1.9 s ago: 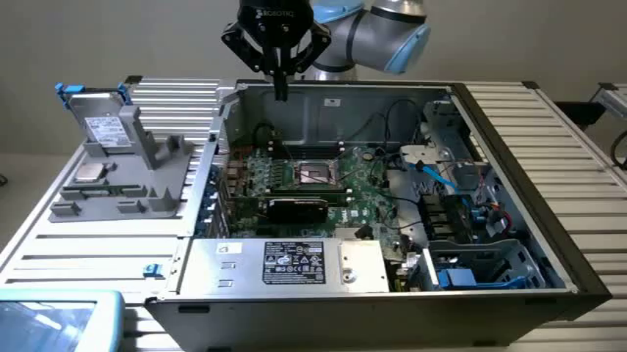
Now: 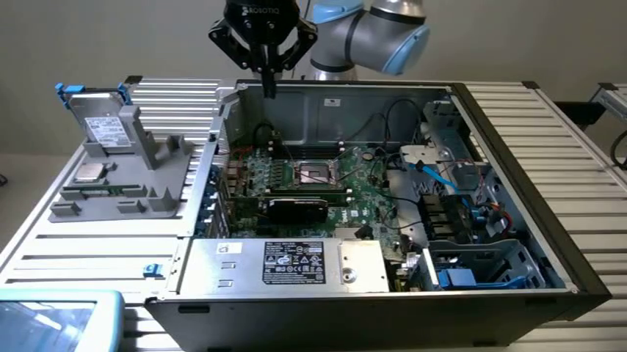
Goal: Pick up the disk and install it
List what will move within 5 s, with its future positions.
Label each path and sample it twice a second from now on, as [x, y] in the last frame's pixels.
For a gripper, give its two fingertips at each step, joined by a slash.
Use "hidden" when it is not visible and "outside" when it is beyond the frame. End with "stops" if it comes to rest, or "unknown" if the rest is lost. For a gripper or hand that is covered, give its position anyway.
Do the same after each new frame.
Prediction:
gripper: [269, 97]/[269, 97] [254, 94]/[253, 94] [239, 91]/[239, 91] [224, 88]/[224, 88] [210, 84]/[209, 84] [195, 82]/[195, 82] [181, 79]/[180, 79] [167, 78]/[167, 78] [154, 77]/[154, 77] [142, 77]/[141, 77] [130, 78]/[129, 78]

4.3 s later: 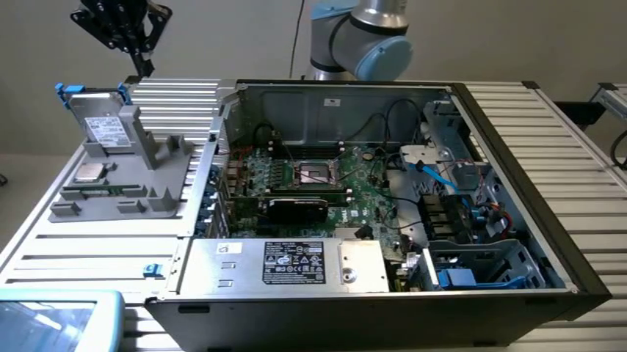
gripper: [147, 77]/[146, 77] [134, 78]/[134, 78] [123, 78]/[122, 78] [111, 79]/[111, 79] [101, 80]/[101, 80] [91, 81]/[91, 81] [83, 82]/[83, 82] [75, 84]/[75, 84] [70, 84]/[69, 84] stops

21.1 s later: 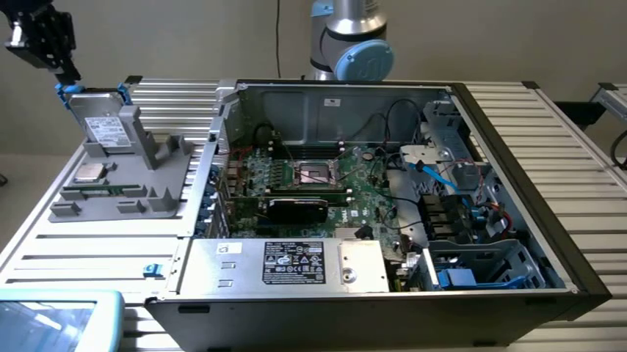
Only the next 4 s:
gripper: [71, 89]/[74, 85] [70, 90]/[75, 84] [69, 91]/[76, 83] [69, 92]/[78, 81] [71, 93]/[80, 82] [70, 94]/[79, 84] [69, 96]/[79, 84] [70, 99]/[81, 86] [72, 103]/[82, 90]

